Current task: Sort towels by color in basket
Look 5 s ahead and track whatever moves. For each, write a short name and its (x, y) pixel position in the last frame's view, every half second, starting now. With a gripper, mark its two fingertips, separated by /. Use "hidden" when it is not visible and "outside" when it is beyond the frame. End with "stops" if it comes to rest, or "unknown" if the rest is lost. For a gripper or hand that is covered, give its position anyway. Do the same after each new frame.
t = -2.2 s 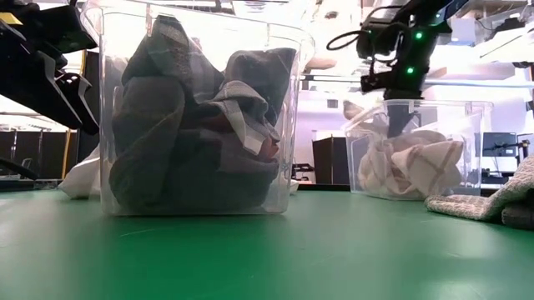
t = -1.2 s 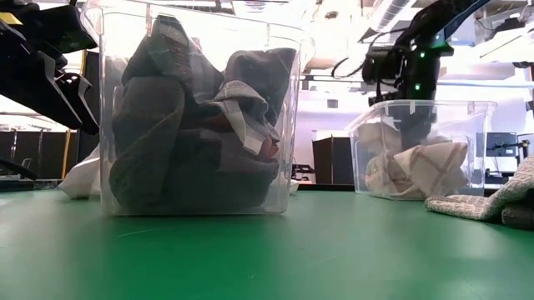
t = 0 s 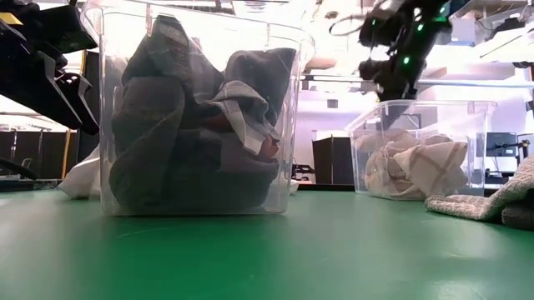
clear bin of dark towels: (199, 112) (199, 112) (199, 112) (199, 112) (199, 112) (199, 112) (199, 112) (167, 108) (114, 101) (79, 101) (73, 112)
off-white towel: (392, 157) (392, 167) stops
robot's left gripper: (99, 124)/(83, 120) (99, 122)/(83, 118) (107, 65)/(80, 49) outside outside outside (147, 53)/(87, 37) (86, 41)/(66, 37) outside outside outside
robot's right gripper: (375, 128)/(378, 128) (398, 179)/(401, 177) (391, 149)/(394, 149) (382, 110)/(385, 113) (346, 60)/(345, 70) (317, 57)/(314, 69) (313, 64)/(311, 75) (314, 64)/(311, 75) (307, 63)/(306, 74) (273, 111)/(275, 113) (243, 144)/(248, 142)

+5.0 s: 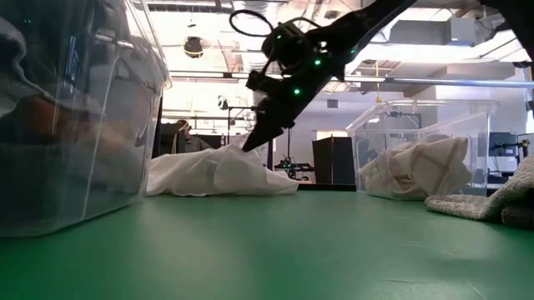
white towel: (184, 172) (185, 174) (196, 175) (219, 171) (247, 163) (322, 107) (294, 132) (279, 170) (278, 175) (281, 177) (281, 158)
robot's right gripper: (243, 144)/(248, 142) (222, 160)/(232, 157) (244, 173)/(250, 174) (278, 199)/(278, 199) (307, 132)/(307, 132) (309, 22)/(309, 22) (290, 70)/(290, 71) (289, 152)/(289, 152) (302, 170)/(296, 168) (305, 198)/(301, 194) (303, 186)/(303, 186)

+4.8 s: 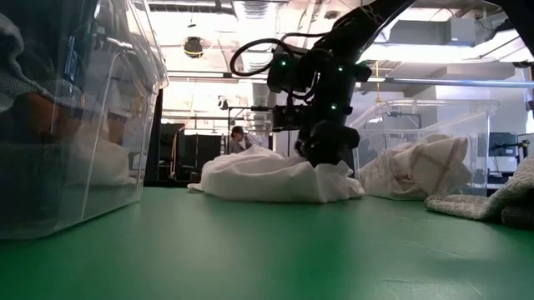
white towel: (282, 178) (290, 118) (346, 43) (397, 85) (411, 136) (410, 147) (412, 141) (413, 131) stops
cream checked towel: (430, 167) (430, 167) (430, 167) (430, 167) (432, 168) (439, 171) stops
robot's right gripper: (304, 197)/(303, 197) (296, 100)/(296, 101) (360, 31)/(360, 32) (399, 80)/(399, 80) (415, 151)/(416, 151) (420, 182)/(421, 182) (415, 156)/(418, 156) (387, 89)/(391, 97) (355, 60)/(358, 70) (321, 56)/(323, 64) (273, 128)/(279, 129)

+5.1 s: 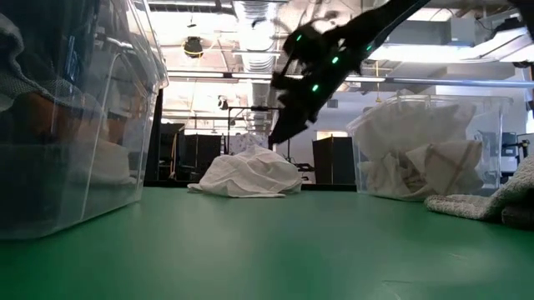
white towel: (413, 130) (413, 130) (413, 130) (413, 130) (413, 130) (413, 130) (413, 130) (413, 130) (413, 132) (415, 136) (423, 152)
white towel with label: (249, 174) (249, 175) (252, 176) (262, 131) (315, 94) (370, 63) (380, 54) (385, 83) (397, 111) (385, 132) (399, 130)
robot's right gripper: (267, 138)/(274, 138) (255, 188)/(262, 187) (267, 190)/(267, 190) (266, 90)/(266, 90) outside outside outside outside (427, 62)/(427, 62) (410, 138)/(410, 138) (412, 181)/(413, 181)

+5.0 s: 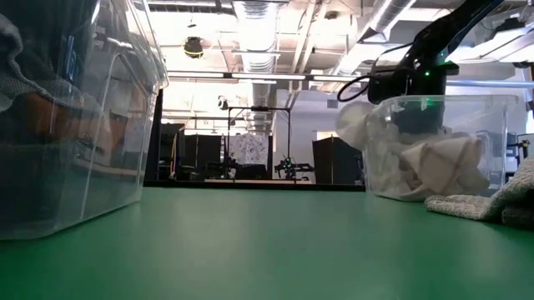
white towel: (423, 152) (420, 142) (420, 140) (420, 140) (420, 140) (420, 141) (420, 144) (420, 151) (424, 148) stops
white towel with label: (399, 130) (395, 126) (397, 119) (395, 116) (394, 117) (400, 123) (404, 128) (411, 133) (418, 129) stops
robot's right gripper: (412, 181)/(413, 181) (401, 140)/(402, 141) (392, 91)/(395, 97) (370, 67)/(372, 76) (359, 95)/(357, 97) (372, 112)/(373, 112) (385, 149)/(385, 149) (394, 180)/(394, 180) (394, 157)/(394, 159) (394, 119)/(394, 126) (368, 80)/(368, 89)

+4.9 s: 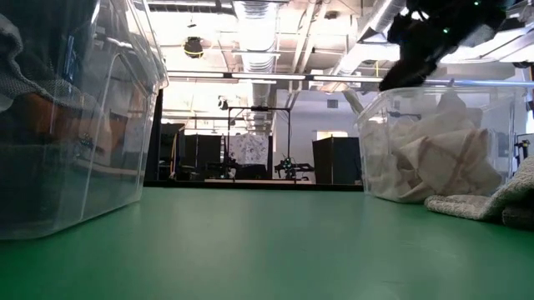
white towel with label: (419, 126) (417, 126) (417, 126) (421, 123) (426, 130) (425, 140) (425, 132) (425, 127) stops
robot's right gripper: (377, 86)/(377, 95) (347, 100)/(349, 107) (349, 114)/(349, 115) (369, 110)/(369, 110) (410, 146)/(410, 146) (410, 185)/(410, 185) (397, 139)/(397, 142) (407, 78)/(403, 92) (526, 13)/(493, 57) outside outside

